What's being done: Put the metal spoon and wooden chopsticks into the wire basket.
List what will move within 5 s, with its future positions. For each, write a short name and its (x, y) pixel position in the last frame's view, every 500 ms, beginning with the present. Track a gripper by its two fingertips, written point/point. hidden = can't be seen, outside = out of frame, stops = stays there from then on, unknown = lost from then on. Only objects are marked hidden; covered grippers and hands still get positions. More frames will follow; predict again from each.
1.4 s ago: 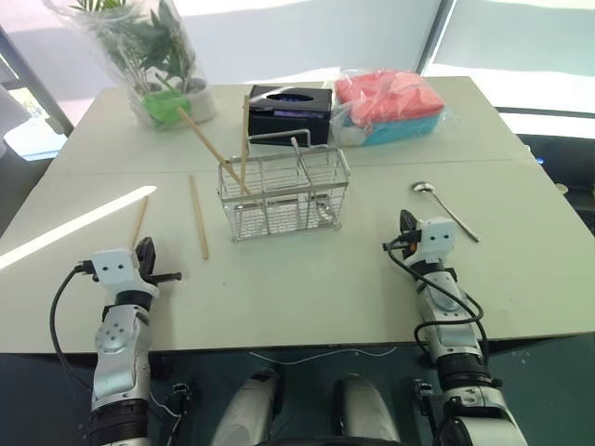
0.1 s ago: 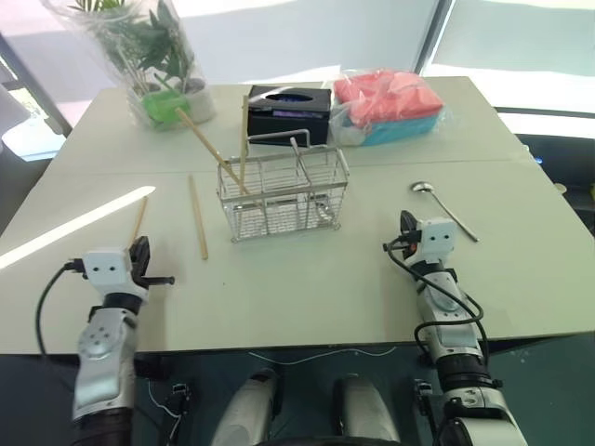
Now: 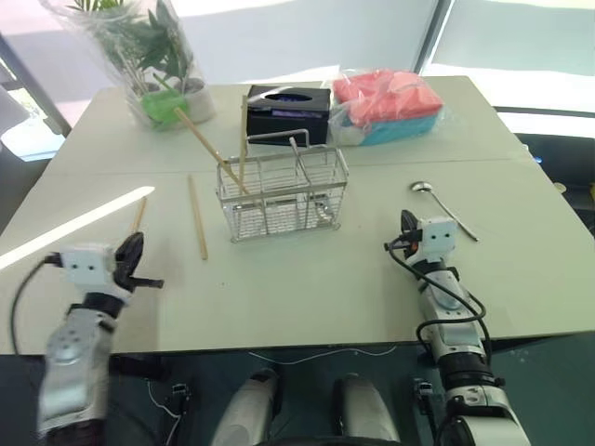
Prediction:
metal spoon: (443, 207) (443, 207) (443, 207) (443, 207) (443, 207) (441, 205) (435, 193) (401, 67) (360, 58) (317, 77) (313, 148)
left gripper: (139, 233)/(142, 234) (179, 236)/(182, 238) (220, 240)/(222, 243) (247, 240)/(249, 243) (242, 238)/(244, 242) (242, 237)/(243, 241) (241, 238)/(243, 242) (234, 233)/(236, 237) (215, 223)/(217, 227) (194, 211)/(196, 215) (192, 203)/(195, 207)
right gripper: (403, 210)/(406, 210) (416, 206)/(419, 205) (429, 201)/(432, 199) (439, 202)/(443, 198) (424, 201)/(451, 182) (416, 204)/(441, 184) (423, 192)/(430, 187) (394, 55)/(401, 52) (353, 46)/(360, 45) (309, 71)/(315, 70) (295, 97)/(320, 93)

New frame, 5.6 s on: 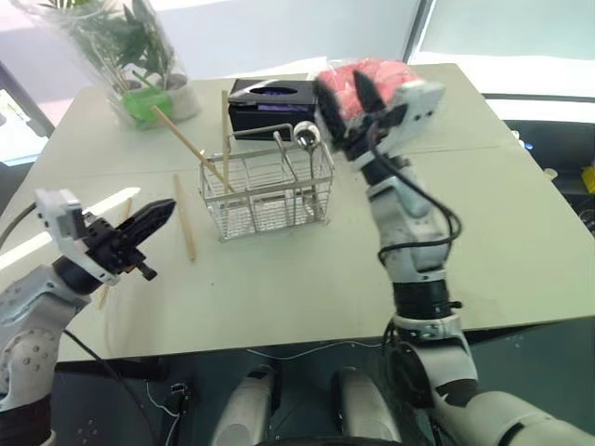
metal spoon: (311, 167) (316, 167) (318, 167) (320, 167) (323, 167) (327, 167) (325, 167) stops
wooden chopstick: (195, 216) (195, 216) (195, 216) (195, 216) (195, 216) (195, 216) (194, 215) (171, 188) (120, 122) (110, 78) (179, 79)
left gripper: (172, 200)/(175, 203) (148, 199)/(151, 200) (147, 202)/(152, 203) (156, 203)/(170, 204) (165, 204)/(187, 204) (174, 205)/(200, 205) (182, 214)/(197, 214) (167, 188)/(172, 189) (116, 111)/(120, 113) (103, 59)/(108, 61) (175, 77)/(180, 80)
right gripper: (315, 80)/(356, 71) (331, 144)/(347, 139) (337, 189)/(338, 185) (333, 191)/(334, 188) (328, 193)/(329, 190) (328, 191)/(329, 187) (332, 186)/(332, 182) (337, 182)/(337, 178) (344, 178)/(344, 174) (349, 176)/(350, 172) (348, 173)/(349, 169)

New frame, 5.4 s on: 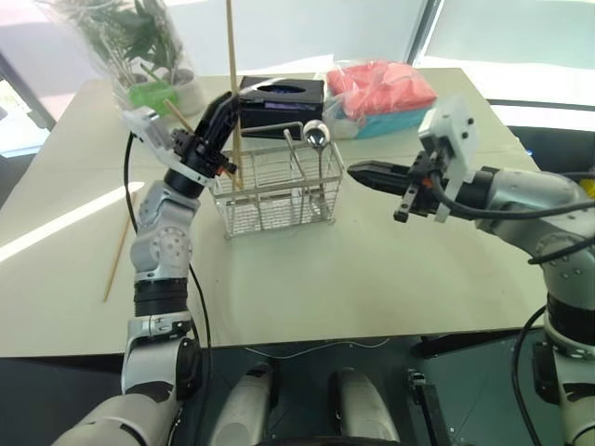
wooden chopstick: (233, 79) (252, 157) (253, 159) (253, 159) (253, 159) (253, 159) (255, 157) (257, 157) (259, 157) stops
wooden chopstick: (125, 245) (125, 245) (125, 245) (124, 246) (115, 248) (106, 250) (86, 74) (199, 53) (232, 84) (232, 109) (228, 149)
left gripper: (232, 92)/(238, 96) (189, 88)/(226, 94) (77, 112)/(121, 106) (87, 239)/(116, 240) (95, 245)/(113, 246) (103, 251)/(110, 252) (81, 62)/(86, 65) (197, 55)/(202, 59) (230, 107)/(235, 111) (229, 124)/(240, 129) (199, 109)/(230, 121)
right gripper: (347, 171)/(349, 167) (345, 174)/(346, 170) (333, 194)/(334, 190) (325, 206)/(326, 202) (329, 198)/(329, 194) (332, 190)/(333, 187) (337, 187)/(338, 183) (343, 183)/(345, 179) (345, 182)/(347, 178) stops

